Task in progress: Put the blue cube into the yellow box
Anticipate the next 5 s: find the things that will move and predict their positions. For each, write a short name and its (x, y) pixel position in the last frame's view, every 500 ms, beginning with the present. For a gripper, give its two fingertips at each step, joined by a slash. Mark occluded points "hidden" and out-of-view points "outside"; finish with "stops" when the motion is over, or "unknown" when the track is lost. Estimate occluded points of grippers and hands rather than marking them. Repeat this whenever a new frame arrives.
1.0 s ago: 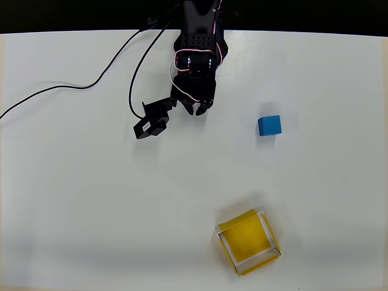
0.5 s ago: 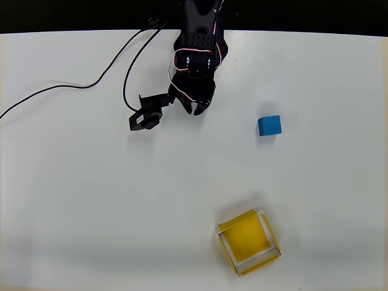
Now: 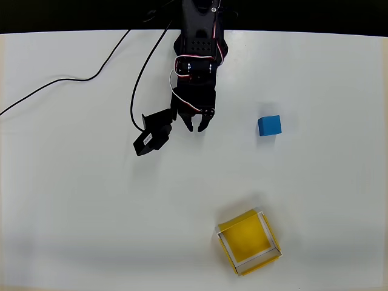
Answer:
blue cube: (270, 126) (270, 126) (270, 126) (270, 126) hidden hidden (259, 142) (255, 174) (243, 224) (239, 246) (241, 244)
gripper: (192, 132)/(195, 132) (223, 154)/(247, 154) (250, 130)/(286, 129) (249, 129)/(284, 128) (257, 129)/(289, 128) (259, 130)/(280, 128) (258, 133)/(273, 131) (244, 181)/(261, 177) (234, 232)/(252, 228) (231, 254)/(248, 251) (233, 250)/(249, 248)

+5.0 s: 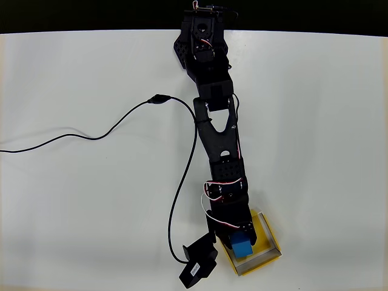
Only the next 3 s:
blue cube: (241, 244) (250, 235) stops
gripper: (233, 250)/(249, 248) (239, 258)/(264, 255) (199, 249)/(210, 248) (185, 171)/(187, 171) (187, 141)/(187, 141) (188, 120)/(188, 120) (189, 113)/(189, 113)

